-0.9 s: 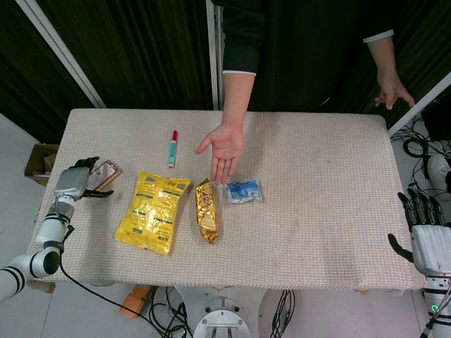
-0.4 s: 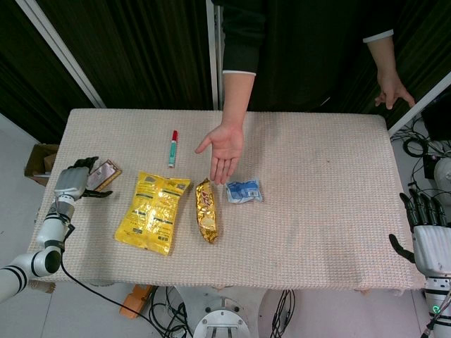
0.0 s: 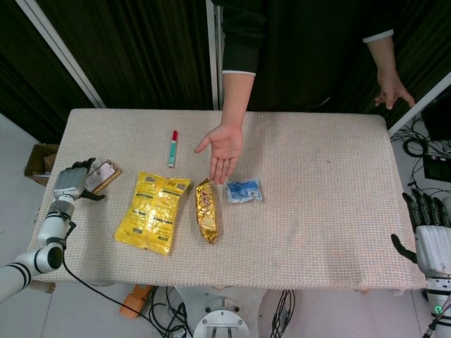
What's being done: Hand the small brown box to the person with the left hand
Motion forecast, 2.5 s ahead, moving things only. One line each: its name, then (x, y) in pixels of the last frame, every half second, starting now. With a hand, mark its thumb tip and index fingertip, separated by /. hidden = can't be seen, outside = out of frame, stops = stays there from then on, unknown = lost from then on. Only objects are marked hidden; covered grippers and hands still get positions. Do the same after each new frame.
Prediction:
small brown box: (101, 176) (99, 173) (92, 147) (173, 141) (201, 147) (206, 149)
left robot hand: (105, 196)/(95, 159) (97, 187)/(94, 165) (92, 164)/(85, 139) (167, 158)/(170, 129) (193, 163)/(200, 135) (168, 161)/(170, 115)
human hand on the left: (195, 151)/(211, 180) (194, 151)/(209, 180) (192, 151)/(208, 180) (195, 145)/(201, 177) (193, 142)/(199, 174) (190, 143)/(200, 174)

